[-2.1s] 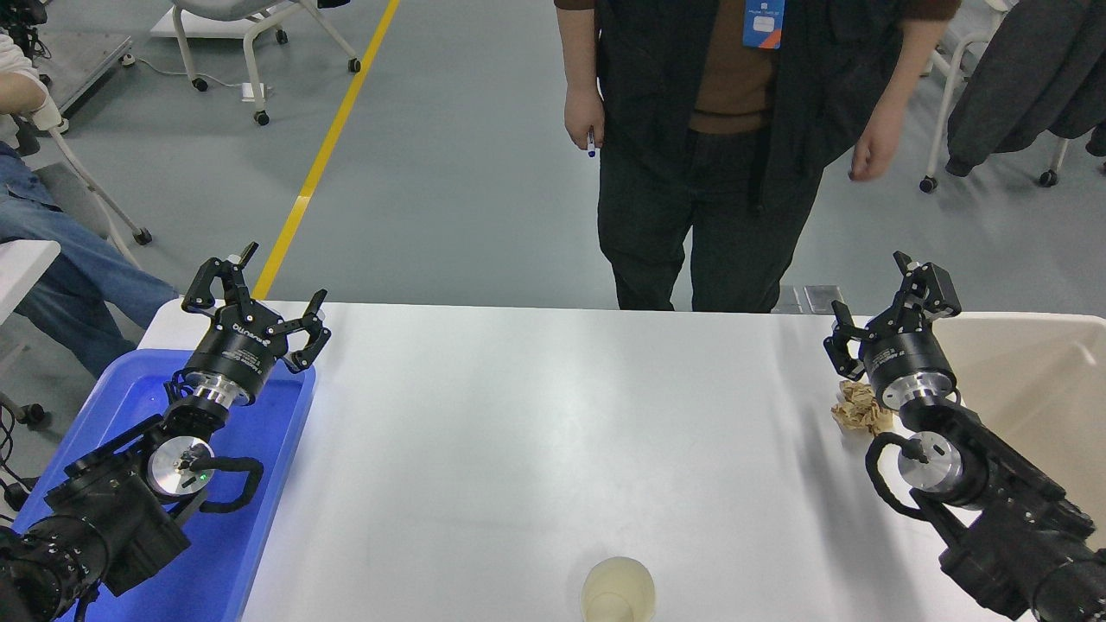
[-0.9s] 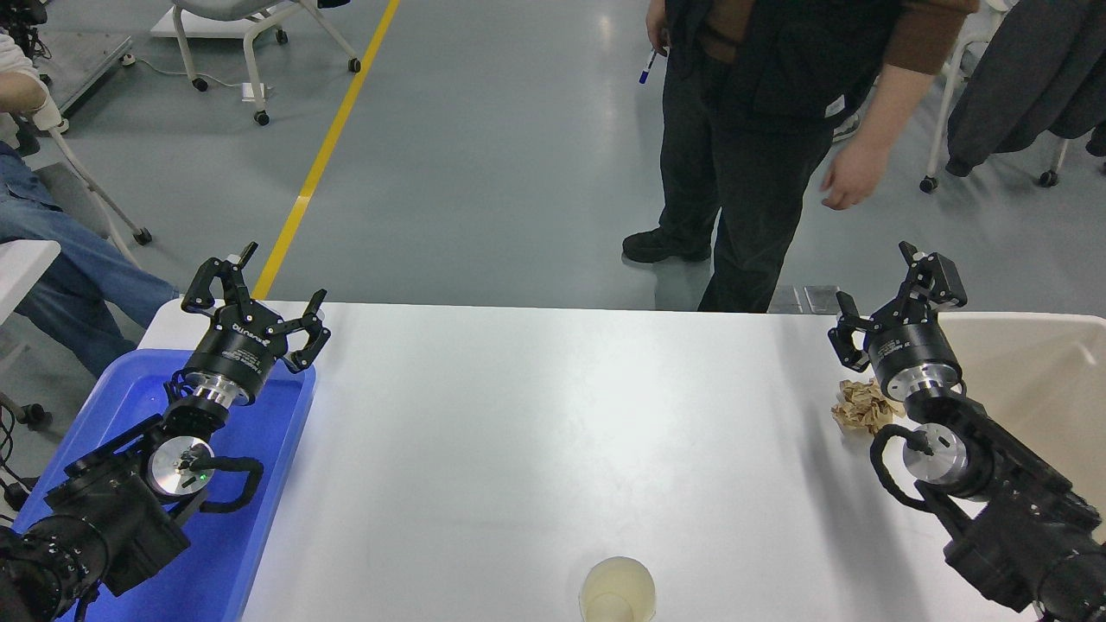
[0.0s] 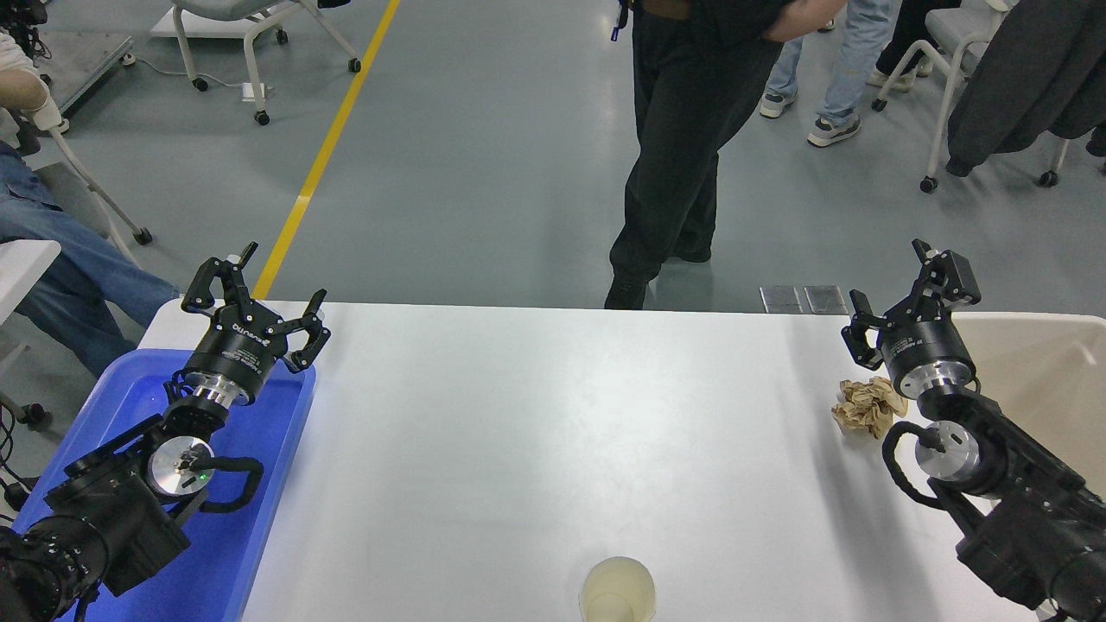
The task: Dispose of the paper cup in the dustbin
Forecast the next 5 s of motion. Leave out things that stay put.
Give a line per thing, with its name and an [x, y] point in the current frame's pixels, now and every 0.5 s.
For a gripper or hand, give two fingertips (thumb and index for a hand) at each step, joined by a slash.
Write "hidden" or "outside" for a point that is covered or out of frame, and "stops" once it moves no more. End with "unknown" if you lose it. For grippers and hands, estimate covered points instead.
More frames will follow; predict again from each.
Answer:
right gripper: [854, 292]/[916, 242] [859, 261]/[894, 199] [834, 261]/[820, 209] [799, 350]/[794, 336] [801, 464]/[798, 455] [724, 505]/[716, 495] [645, 534]/[636, 522] [635, 562]/[626, 549] [636, 586]/[627, 572] [632, 592]/[624, 580] [641, 580]/[634, 573]
left hand: outside outside [522, 29]/[513, 38] [510, 35]/[498, 43] [523, 35]/[509, 41] [556, 35]/[541, 42] stops
right hand: [769, 33]/[774, 40] [670, 55]/[673, 69] [641, 41]/[646, 53] [626, 30]/[631, 42] [642, 29]/[647, 41] [670, 34]/[674, 46] stops

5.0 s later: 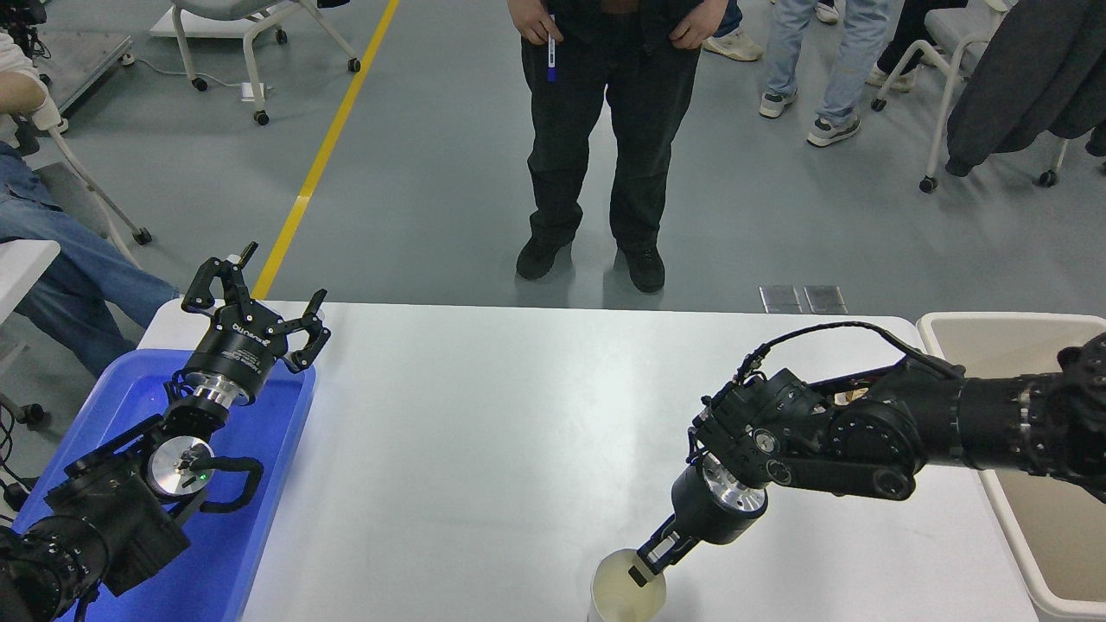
white paper cup: [626, 594] [620, 582] [617, 513] [625, 408] [645, 328] [749, 258] [946, 211] [1061, 221] hidden hidden [1078, 428]
right gripper: [641, 581]/[634, 574] [643, 570]/[634, 562] [643, 501]/[636, 492] [658, 401]/[653, 392] [680, 325]/[673, 316] [786, 266]/[778, 257] [984, 232]/[978, 224] [1103, 247]/[1096, 242] outside outside [1075, 430]/[1073, 420]

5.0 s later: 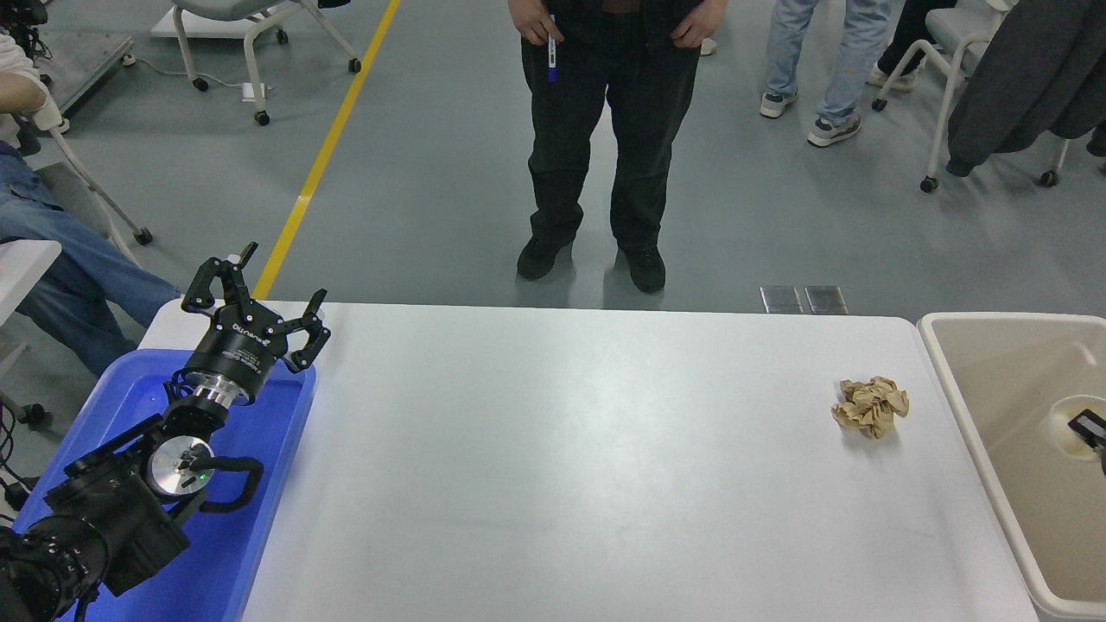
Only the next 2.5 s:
right gripper: [1075, 430]/[1073, 420] [1069, 429]/[1073, 418] [1081, 369]/[1087, 357] [1087, 280]/[1083, 259] [1056, 234]/[1051, 190] [1007, 198]/[1009, 153]

